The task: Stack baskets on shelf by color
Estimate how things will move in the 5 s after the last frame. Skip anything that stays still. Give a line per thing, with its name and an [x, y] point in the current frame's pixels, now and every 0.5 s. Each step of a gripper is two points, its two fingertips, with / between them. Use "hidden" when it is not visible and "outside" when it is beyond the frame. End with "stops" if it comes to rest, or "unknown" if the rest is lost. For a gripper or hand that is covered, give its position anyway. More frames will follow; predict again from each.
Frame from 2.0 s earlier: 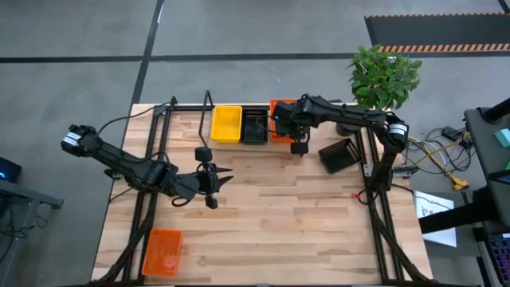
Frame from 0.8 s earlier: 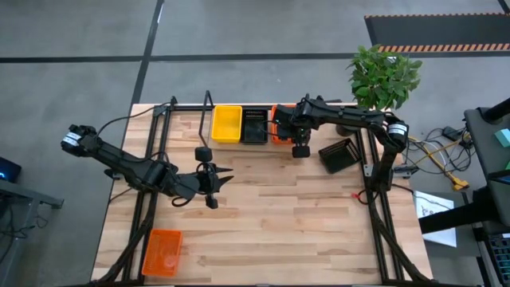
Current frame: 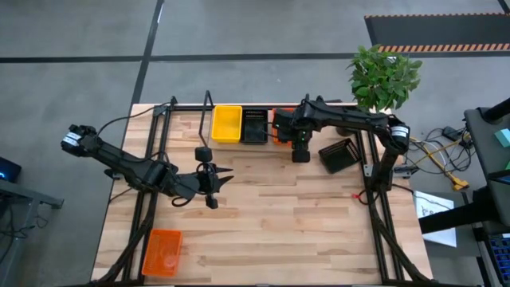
black plastic basket: [339, 156] [339, 156] [339, 156] [339, 156] [339, 156] [339, 156] [323, 166] [302, 179] [281, 191] [267, 167] [256, 134]
robot's right gripper: [297, 145]/[297, 141] [291, 167]/[291, 164] [307, 173]/[310, 168] [325, 174]/[330, 169] [324, 169]/[329, 165] [322, 171]/[326, 168] [322, 175]/[322, 175] [312, 201]/[312, 201] [294, 216]/[294, 216] [263, 188]/[263, 188] [251, 148]/[251, 148]

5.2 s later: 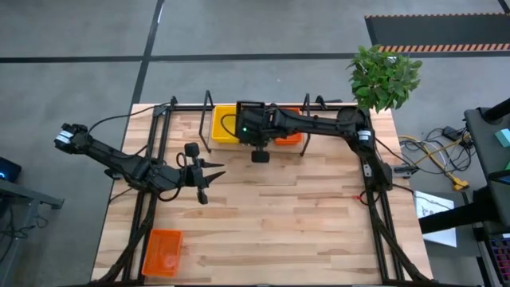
robot's right gripper: [253, 140]/[253, 140] [257, 137]/[257, 137] [257, 138]/[257, 138] [257, 139]/[257, 139] [257, 141]/[257, 136] [259, 144]/[259, 140] [258, 155]/[258, 155] [260, 148]/[260, 148] [264, 146]/[264, 146] [263, 148]/[263, 148] [265, 170]/[265, 170]

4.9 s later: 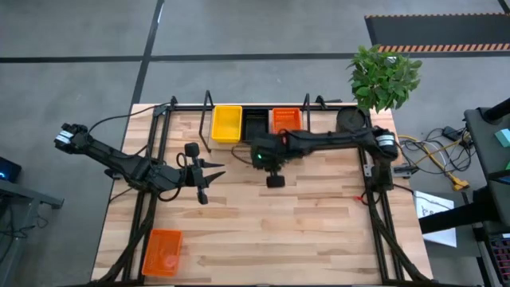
orange plastic basket: [163, 253] [163, 253] [163, 253] [163, 253] [163, 253] [163, 253] [163, 251] [166, 248] [204, 217] [249, 180] [278, 136]
robot's left gripper: [224, 166]/[225, 170] [224, 166]/[225, 170] [235, 173]/[236, 177] [239, 208]/[240, 212] [199, 264]/[199, 264] outside [160, 272]/[159, 283] [166, 272]/[166, 273] [205, 244]/[205, 244] [241, 195]/[241, 195] [271, 149]/[271, 149]
robot's right gripper: [264, 164]/[264, 164] [257, 193]/[257, 193] [268, 184]/[268, 184] [279, 180]/[279, 180] [279, 180]/[279, 180] [279, 181]/[279, 181] [280, 181]/[280, 181] [283, 181]/[283, 181] [296, 179]/[296, 179] [307, 177]/[307, 177] [310, 176]/[310, 176]

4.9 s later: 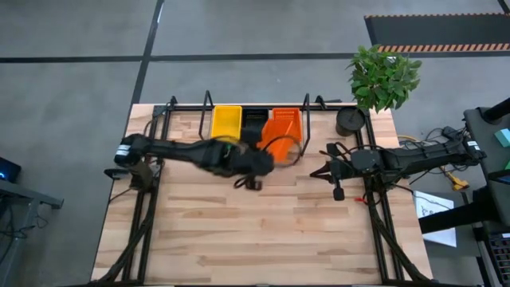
orange plastic basket: [276, 140] [288, 119] [288, 118] [287, 122] stops
robot's left gripper: [266, 157]/[266, 157] [279, 133]/[279, 133] [282, 132]/[282, 132] [283, 132]/[283, 132] [283, 130]/[284, 134] [283, 158]/[283, 161] [262, 188]/[262, 190] [238, 176]/[238, 178] [232, 174]/[232, 175] stops
robot's right gripper: [310, 176]/[310, 176] [310, 176]/[310, 176] [310, 176]/[310, 176] [310, 176]/[310, 176] [310, 176]/[310, 176] [307, 174]/[307, 174] [290, 167]/[290, 167] [283, 156]/[283, 156] [283, 139]/[283, 135] [282, 141]/[283, 132] [283, 137]/[283, 135]

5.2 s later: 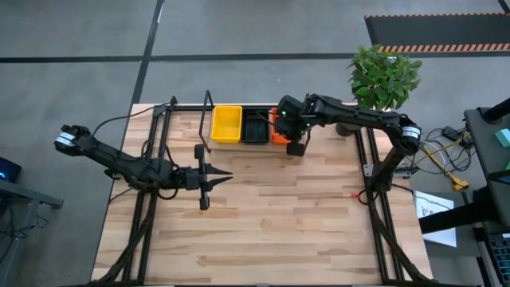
robot's left gripper: [232, 174]/[232, 176] [232, 174]/[232, 176] [232, 174]/[232, 176] [232, 174]/[232, 176] [232, 174]/[232, 176] [232, 174]/[232, 176] [227, 182]/[227, 184] [209, 192]/[209, 194] [198, 184]/[198, 185] [191, 180]/[191, 182] [194, 179]/[194, 180]
robot's right gripper: [284, 136]/[284, 136] [283, 130]/[283, 130] [280, 134]/[280, 134] [282, 137]/[282, 136] [283, 139]/[283, 136] [274, 146]/[274, 143] [260, 154]/[260, 154] [271, 168]/[271, 168] [296, 164]/[296, 164] [315, 157]/[315, 157] [323, 150]/[323, 150]

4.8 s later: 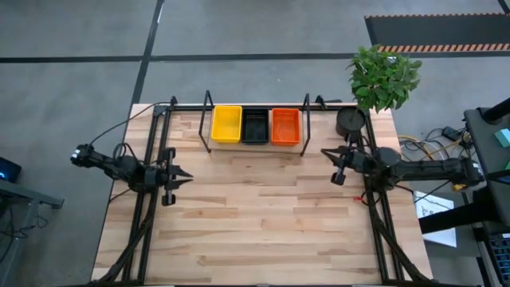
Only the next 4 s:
robot's right gripper: [319, 151]/[319, 151] [329, 150]/[329, 150] [325, 155]/[325, 155] stops

